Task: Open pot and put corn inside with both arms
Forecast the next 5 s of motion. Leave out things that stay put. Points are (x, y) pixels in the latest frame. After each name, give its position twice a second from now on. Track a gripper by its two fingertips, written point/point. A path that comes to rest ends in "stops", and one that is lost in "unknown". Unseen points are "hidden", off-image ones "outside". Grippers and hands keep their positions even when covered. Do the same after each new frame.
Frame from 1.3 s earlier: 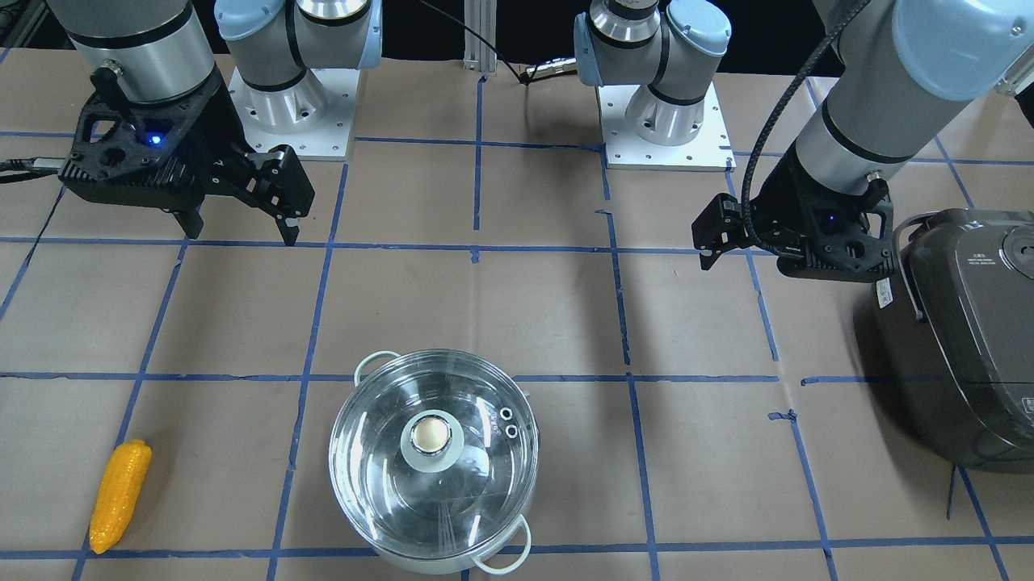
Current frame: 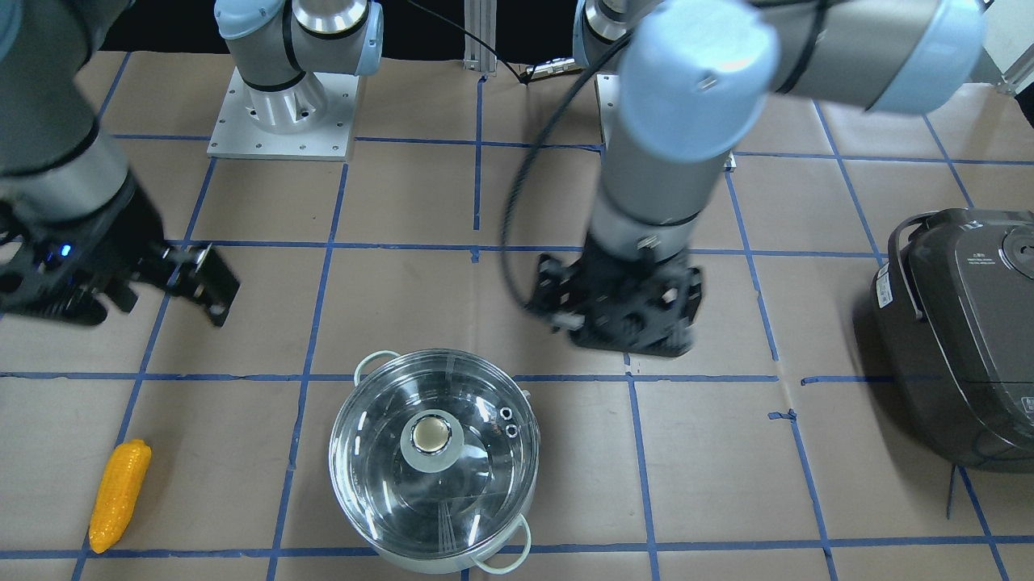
yellow corn cob: (120, 495) (120, 495) (120, 495) (114, 496) (107, 498) (113, 499) (147, 500) (237, 500) (334, 500) (431, 500) (440, 491)
glass pot lid: (433, 454) (433, 454) (433, 454) (433, 454) (433, 454) (433, 454) (433, 454) (528, 454) (635, 455) (741, 455) (758, 450)
robot's left gripper: (645, 332)/(561, 324) (530, 401)/(448, 395) (486, 415)/(405, 411) (459, 418)/(379, 420) (460, 422)/(381, 423) (462, 425)/(385, 427) (454, 426)/(398, 428) (457, 404)/(415, 406) (601, 383)/(555, 386) (766, 425)/(725, 431) (784, 421)/(751, 427)
robot's right gripper: (225, 322)/(141, 310) (186, 448)/(110, 445) (158, 489)/(95, 490) (155, 493)/(99, 495) (135, 501)/(105, 502) (133, 499)/(100, 501) (197, 507)/(161, 512) (231, 521)/(194, 526) (322, 514)/(285, 518) (447, 488)/(414, 491) (466, 478)/(423, 482)

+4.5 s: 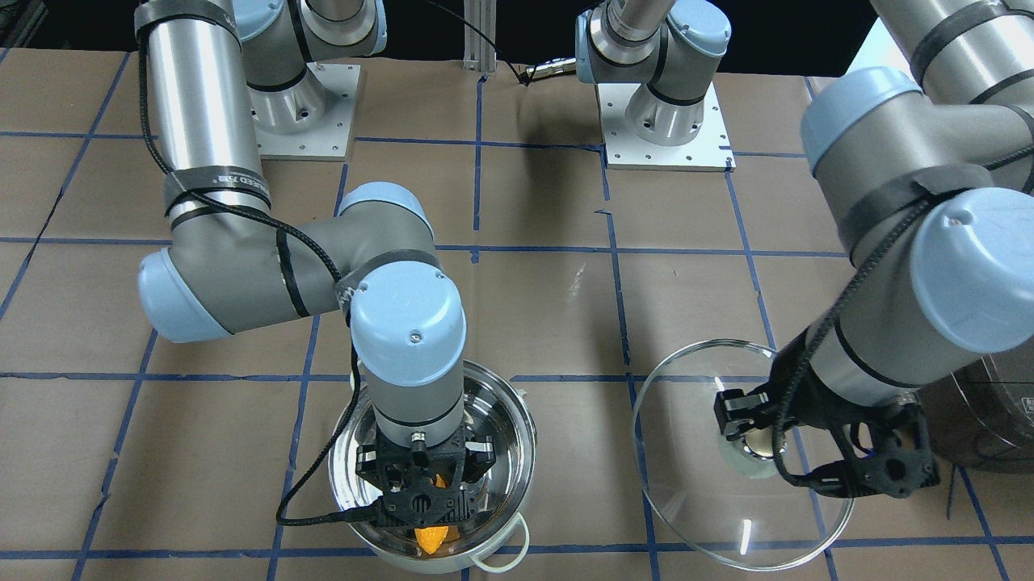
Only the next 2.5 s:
robot's left gripper: (767, 426)/(727, 431) (783, 422)/(750, 427) (759, 423)/(729, 428) (748, 443)/(720, 449) (764, 424)/(716, 435) (816, 289)/(746, 302)
robot's right gripper: (448, 488)/(415, 491) (467, 478)/(423, 482) (470, 452)/(391, 458) (373, 356)/(283, 356) (327, 269)/(238, 267) (333, 260)/(245, 260)

